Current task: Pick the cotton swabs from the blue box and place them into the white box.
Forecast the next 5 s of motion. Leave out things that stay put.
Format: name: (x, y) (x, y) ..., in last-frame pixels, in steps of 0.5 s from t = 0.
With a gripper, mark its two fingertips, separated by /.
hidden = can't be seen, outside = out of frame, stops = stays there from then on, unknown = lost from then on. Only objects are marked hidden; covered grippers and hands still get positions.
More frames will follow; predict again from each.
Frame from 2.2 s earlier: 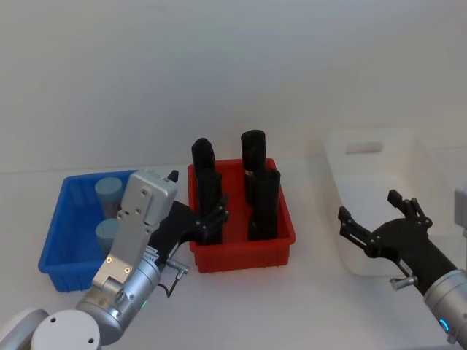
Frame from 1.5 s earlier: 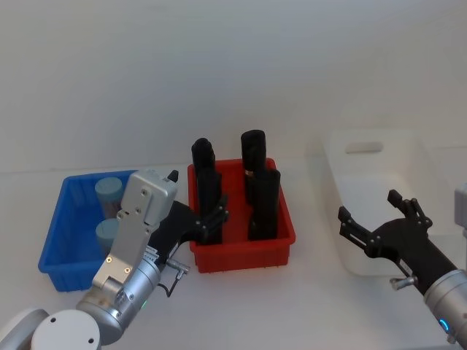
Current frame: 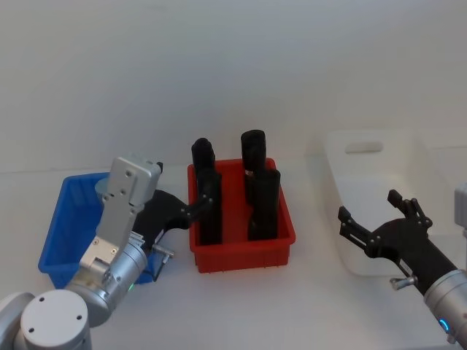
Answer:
cotton swab jar with blue lid: hidden hidden (113, 238) (113, 238) (113, 238) (113, 238) (114, 237) (115, 236) (119, 222) (127, 198) (146, 187)
robot's left gripper: (159, 169)/(205, 189) (131, 170)/(176, 184) (102, 186)/(145, 196) (85, 205)/(128, 211) (81, 217)/(123, 224) (84, 224)/(125, 231) (90, 227)/(126, 233) (99, 226)/(125, 231) (103, 209)/(129, 215) (109, 175)/(137, 184) (123, 161)/(151, 172)

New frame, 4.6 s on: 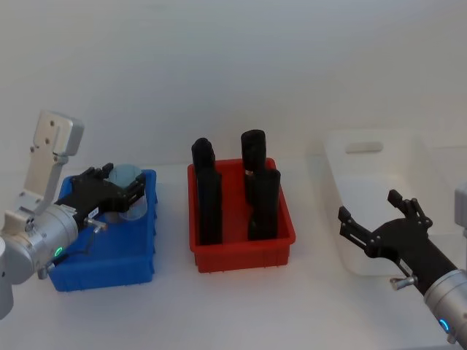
cotton swab jar with blue lid: (128, 192) (150, 186) (173, 184) (184, 188) (187, 189) (189, 190) (189, 190) (189, 190) (189, 190) (189, 190) (211, 182)
robot's left gripper: (111, 171)/(139, 180) (129, 160)/(156, 171) (158, 160)/(184, 174) (170, 162)/(195, 177) (173, 162)/(198, 178) (174, 162)/(199, 178) (175, 162)/(199, 178) (175, 162)/(199, 178) (175, 162)/(199, 178) (174, 162)/(199, 178) (168, 159)/(205, 182)
robot's right gripper: (342, 211)/(389, 194) (342, 211)/(389, 195) (342, 211)/(389, 194) (339, 212)/(386, 194) (307, 221)/(351, 197) (247, 233)/(285, 201) (199, 231)/(234, 195) (181, 217)/(216, 181) (175, 204)/(201, 178) (172, 202)/(194, 181) (174, 202)/(196, 181)

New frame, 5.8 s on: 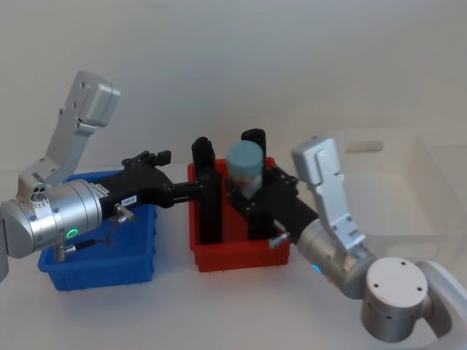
cotton swab jar with blue lid: (246, 171) (330, 166) (397, 167) (414, 188) (405, 205) (407, 198) stops
robot's left gripper: (168, 159)/(205, 182) (168, 159)/(205, 182) (168, 159)/(205, 182) (168, 159)/(205, 182) (168, 159)/(205, 182) (168, 159)/(205, 183) (169, 164)/(209, 188) (172, 170)/(215, 193) (174, 176)/(221, 198) stops
robot's right gripper: (229, 181)/(255, 165) (310, 168)/(338, 158) (381, 175)/(411, 170) (402, 181)/(434, 178) (403, 180)/(449, 175) (406, 177)/(453, 172) (384, 186)/(431, 178) (350, 206)/(397, 191) (342, 212)/(389, 195) stops

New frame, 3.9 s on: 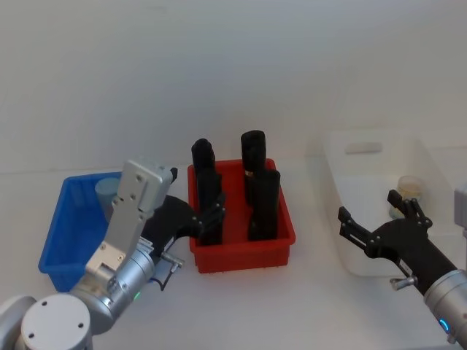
robot's right gripper: (342, 212)/(389, 195) (342, 211)/(389, 194) (342, 211)/(389, 194) (341, 212)/(388, 195) (333, 213)/(378, 194) (310, 208)/(350, 186) (273, 208)/(311, 184) (263, 206)/(301, 183) (261, 201)/(298, 178) (253, 197)/(289, 175) (250, 194)/(285, 172)

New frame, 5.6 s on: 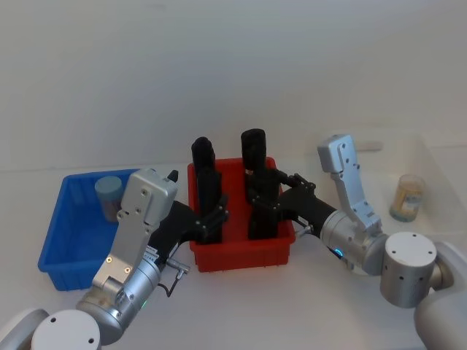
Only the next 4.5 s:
black garbage bag roll: (264, 204) (265, 203) (271, 187) (296, 155) (330, 136) (373, 140) (395, 162) (386, 183) (377, 205) (370, 222)
robot's right gripper: (250, 192)/(277, 176) (256, 187)/(273, 177) (266, 165)/(281, 157) (295, 130)/(310, 123) (331, 111)/(347, 105) (379, 117)/(396, 112) (391, 137)/(415, 130) (383, 148)/(427, 136) (382, 151)/(430, 138) (383, 151)/(430, 138)

